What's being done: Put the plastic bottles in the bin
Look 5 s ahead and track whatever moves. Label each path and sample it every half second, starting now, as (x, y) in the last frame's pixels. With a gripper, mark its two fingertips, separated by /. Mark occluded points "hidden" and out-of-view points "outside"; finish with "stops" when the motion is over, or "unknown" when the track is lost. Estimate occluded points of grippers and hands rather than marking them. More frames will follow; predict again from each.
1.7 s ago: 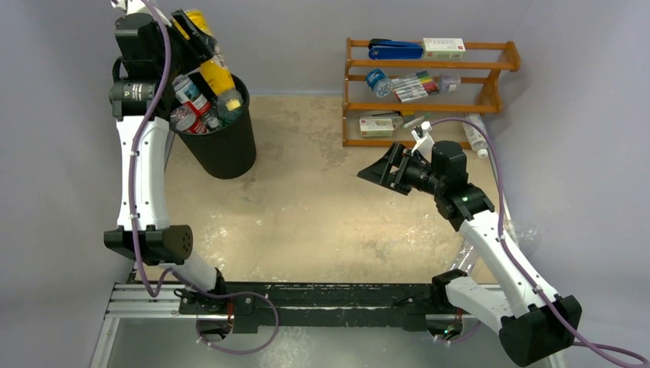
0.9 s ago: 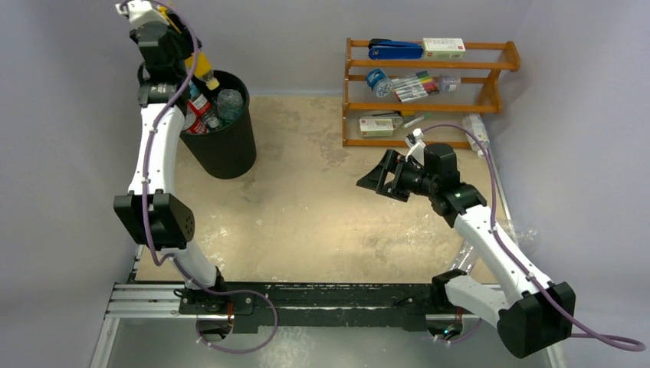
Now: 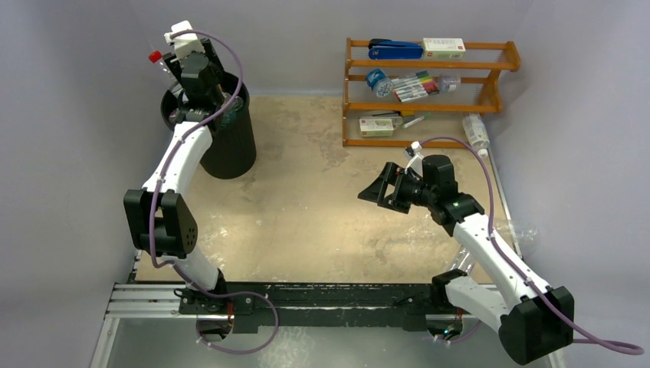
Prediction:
yellow bottle: hidden hidden (211, 63) (210, 71) (209, 78) stops
robot's left gripper: (184, 62)/(205, 54) (186, 60)/(206, 51) (190, 61)/(208, 50) (191, 79)/(216, 67) (163, 48)/(193, 32) (199, 89)/(228, 76) (255, 151)/(279, 144) (268, 162)/(292, 157) (270, 165)/(294, 161) (270, 170)/(294, 167) (269, 171)/(294, 169)
robot's right gripper: (359, 195)/(377, 202) (360, 197)/(378, 204) (360, 199)/(378, 206) (360, 204)/(377, 211) (363, 203)/(379, 209) (367, 197)/(387, 206) (391, 197)/(416, 214) (444, 207)/(466, 231) (468, 216)/(487, 241) (497, 215)/(507, 239) (497, 210)/(505, 235)

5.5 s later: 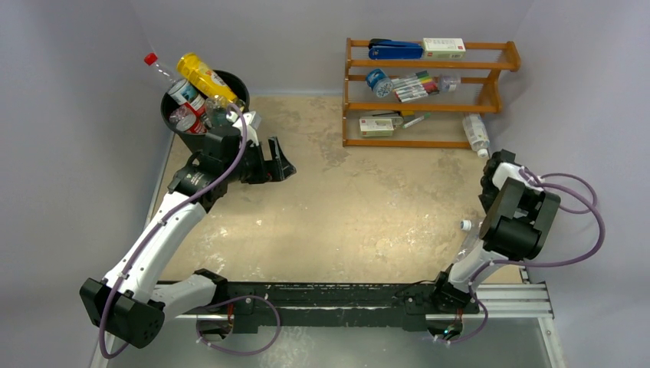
unlabelled clear bottle with white cap: (496, 229) (485, 214) (466, 184) (462, 194) (460, 212) (458, 222) (456, 222) (455, 218) (456, 212) (443, 195) (404, 174)
robot's left gripper: (270, 172)/(295, 170) (268, 174)/(293, 172) (266, 175)/(292, 171) (265, 177)/(291, 173) (267, 177)/(293, 174) (268, 179)/(294, 175) (271, 179)/(296, 176) (271, 179)/(296, 177) (271, 179)/(296, 177) (278, 179)/(303, 177) (300, 178)/(321, 176)
robot's right gripper: (492, 215)/(503, 238) (473, 195)/(486, 213) (466, 171)/(484, 190) (460, 161)/(479, 181) (468, 184)/(486, 207) (467, 169)/(487, 192) (464, 192)/(482, 219) (467, 202)/(483, 228) (468, 206)/(479, 223) (451, 172)/(463, 183) (403, 149)/(417, 156)

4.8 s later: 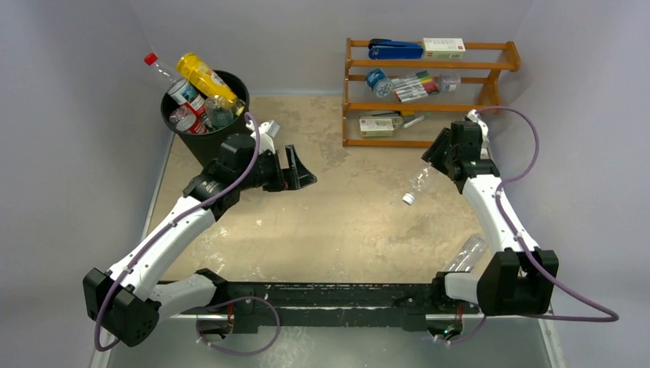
unlabelled clear bottle with white cap: (424, 176) (375, 171) (346, 169) (320, 168) (307, 145) (293, 122) (217, 72) (167, 40) hidden (165, 68) (196, 79)
robot's left gripper: (293, 180)/(315, 178) (308, 175)/(328, 172) (317, 174)/(336, 171) (317, 174)/(332, 172) (312, 176)/(326, 175) (292, 136)/(308, 133) (216, 75)/(235, 67) (161, 84)/(182, 75) (159, 100)/(178, 90) (169, 88)/(188, 78) (188, 111)/(206, 103)
robot's right gripper: (426, 155)/(440, 163) (369, 145)/(383, 149) (320, 149)/(334, 152) (306, 149)/(321, 150) (305, 150)/(329, 154) (351, 146)/(376, 153) (352, 168)/(377, 174) (350, 175)/(374, 181) (347, 179)/(371, 186) (346, 183)/(369, 189) (349, 190)/(372, 196)

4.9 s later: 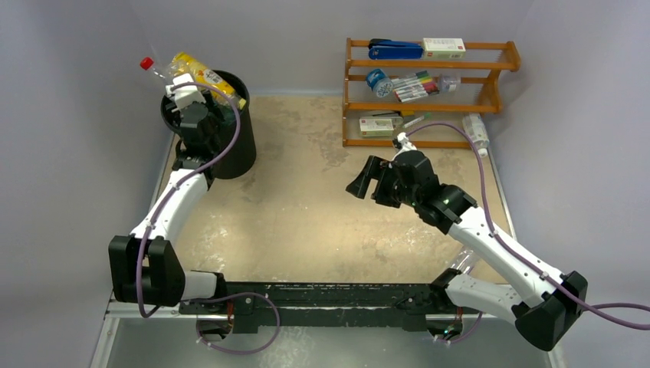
unlabelled clear bottle with white cap: (193, 79) (203, 80) (209, 82) (214, 88) (221, 100) (226, 109) (226, 110) hidden (226, 110) stops
robot's left gripper: (189, 110)/(207, 102) (185, 111)/(209, 102) (176, 102)/(203, 91) (167, 66)/(190, 55) (191, 108)/(208, 101) (179, 79)/(204, 69) (220, 90)/(249, 82) (288, 143)/(316, 144) (342, 187)/(369, 199) (336, 184)/(365, 196) (330, 187)/(359, 200)
robot's right gripper: (348, 188)/(372, 194) (349, 191)/(373, 197) (348, 194)/(371, 200) (348, 194)/(371, 200) (351, 197)/(373, 203) (351, 197)/(373, 203) (360, 190)/(385, 198) (420, 179)/(446, 200) (461, 195)/(483, 222) (472, 211)/(491, 237) (467, 227)/(483, 252)

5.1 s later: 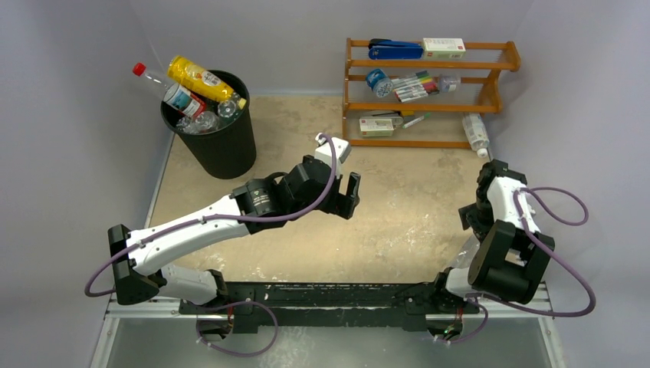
clear bottle with purple label: (466, 256) (466, 256) (466, 256) (466, 256) (466, 256) (463, 253) (458, 248) (456, 247) (455, 247) stops
robot's left gripper: (329, 186)/(358, 199) (322, 184)/(352, 197) (320, 185)/(350, 198) (310, 182)/(340, 194) stops
robot's right gripper: (468, 230)/(484, 255) (462, 227)/(479, 251) (461, 229)/(476, 254) (466, 232)/(481, 256) (466, 229)/(479, 249) (449, 210)/(462, 229) (437, 164)/(454, 187) (474, 210)/(488, 235) (465, 227)/(481, 253) (468, 222)/(483, 249) (455, 224)/(468, 249)

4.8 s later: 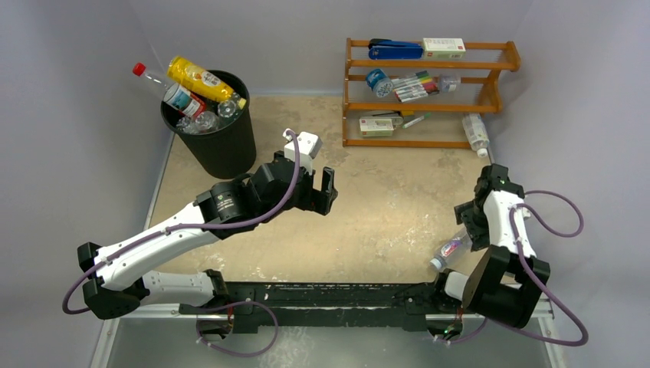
clear bottle with purple label: (454, 248) (446, 247) (408, 214) (383, 190) (377, 179) (372, 172) (368, 171) (364, 171) stops
robot's left gripper: (306, 180)/(336, 192) (305, 180)/(335, 192) (305, 180)/(335, 191) (313, 185)/(344, 198) (332, 189)/(362, 201) (338, 186)/(367, 198) (343, 183)/(372, 195) (345, 178)/(376, 188) (353, 175)/(378, 183) stops
robot's right gripper: (461, 225)/(474, 250) (443, 226)/(458, 249) (418, 208)/(426, 216) (380, 170)/(392, 178) (376, 162)/(388, 167) (363, 159)/(373, 163) (358, 157)/(367, 162) (356, 157)/(364, 161) (354, 162)/(362, 167) stops

